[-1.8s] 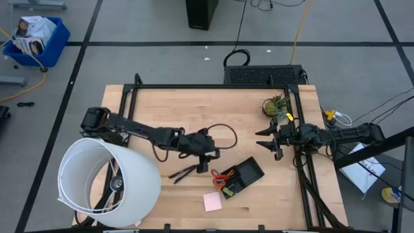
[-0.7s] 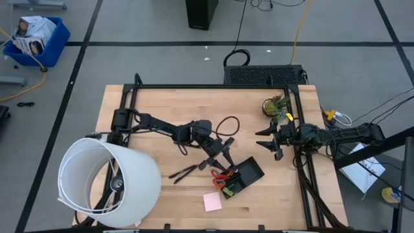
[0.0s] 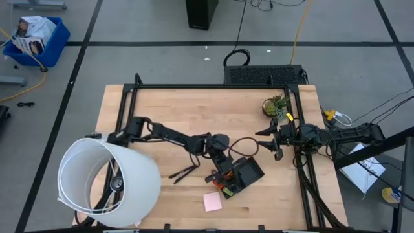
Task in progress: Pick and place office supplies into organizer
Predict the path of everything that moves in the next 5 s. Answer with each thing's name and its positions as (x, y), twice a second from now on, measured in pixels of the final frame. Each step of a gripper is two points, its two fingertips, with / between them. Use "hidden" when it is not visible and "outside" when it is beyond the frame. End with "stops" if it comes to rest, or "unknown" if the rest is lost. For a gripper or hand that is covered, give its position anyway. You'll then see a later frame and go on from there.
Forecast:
robot's left gripper: (240, 188)/(233, 192) (243, 186)/(236, 191) (247, 180)/(244, 184) (253, 146)/(253, 150) (213, 146)/(213, 151) (185, 142)/(185, 148) (178, 135)/(177, 146) (185, 137)/(184, 145) (194, 141)/(193, 148) (198, 144)/(196, 151) (198, 144)/(197, 150)

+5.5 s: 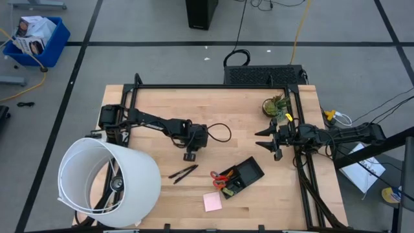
black pen 2: (188, 145) hidden (215, 152) (222, 160) (226, 166) (229, 173) (231, 175) stops
robot's left gripper: (198, 146)/(198, 147) (203, 144)/(203, 145) (223, 153)/(222, 155) (226, 163)/(225, 165) (228, 166)/(227, 167) (230, 174)/(228, 175) (236, 177)/(234, 178) (238, 176)/(232, 179) (249, 154)/(247, 157) (234, 143)/(235, 148) (201, 151)/(203, 156)

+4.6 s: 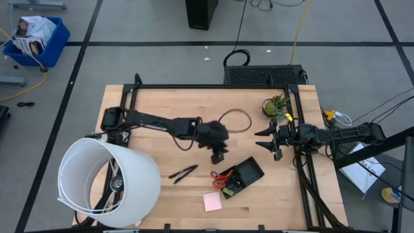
black pen 3: (185, 175) (185, 175) (185, 175) (185, 175) (185, 175) (185, 175) (185, 175) (185, 174) (187, 169) (198, 161) (221, 165)
black pen 4: (182, 172) (182, 172) (182, 172) (182, 172) (182, 172) (181, 172) (180, 172) (179, 172) (176, 172) (175, 168) (175, 168)
robot's left gripper: (228, 146)/(229, 150) (200, 152)/(202, 157) (194, 162)/(196, 166) (195, 161)/(197, 166) (196, 162)/(198, 167) (196, 165)/(198, 169) (195, 165)/(198, 169) (195, 166)/(196, 167) (198, 161)/(199, 163) (218, 150)/(218, 152) (234, 162)/(233, 163)

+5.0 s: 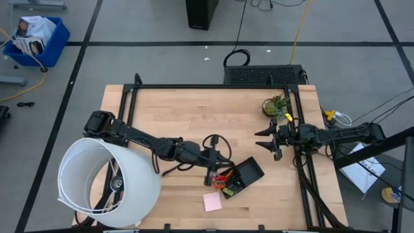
black pen 3: (223, 166) (225, 175) (227, 177) stops
robot's left gripper: (234, 163)/(234, 165) (233, 179)/(232, 181) (231, 181)/(230, 183) (229, 183)/(227, 185) (228, 184)/(227, 185) (231, 180)/(226, 185) (230, 161)/(228, 168) (199, 151)/(201, 157) (180, 155)/(184, 160) (182, 161)/(184, 166) (184, 159)/(186, 164)

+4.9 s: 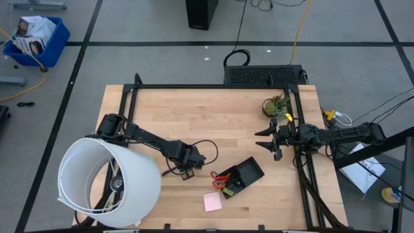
black pen 4: (175, 168) (175, 168) (180, 164) (194, 166) (198, 179) (198, 179) (198, 179) (198, 180) (198, 181) (202, 178) (207, 174)
robot's left gripper: (183, 159)/(185, 164) (185, 160)/(187, 163) (191, 158)/(192, 159) (209, 151)/(210, 151) (204, 158)/(205, 160) (196, 165)/(194, 172) (199, 165)/(195, 172) (198, 169)/(194, 175) (196, 171)/(191, 177) (197, 170)/(194, 174) (198, 167)/(197, 169)

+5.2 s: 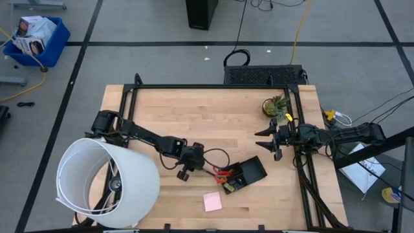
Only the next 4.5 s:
black pen 4: (208, 172) (207, 172) (205, 172) (210, 164) (218, 150) (224, 147) (227, 155) (230, 156) (232, 153) (234, 146)
robot's left gripper: (197, 167)/(197, 168) (196, 173)/(195, 174) (197, 170)/(196, 171) (199, 159)/(198, 160) (210, 146)/(209, 147) (222, 148)/(221, 149) (227, 153)/(226, 154) stops

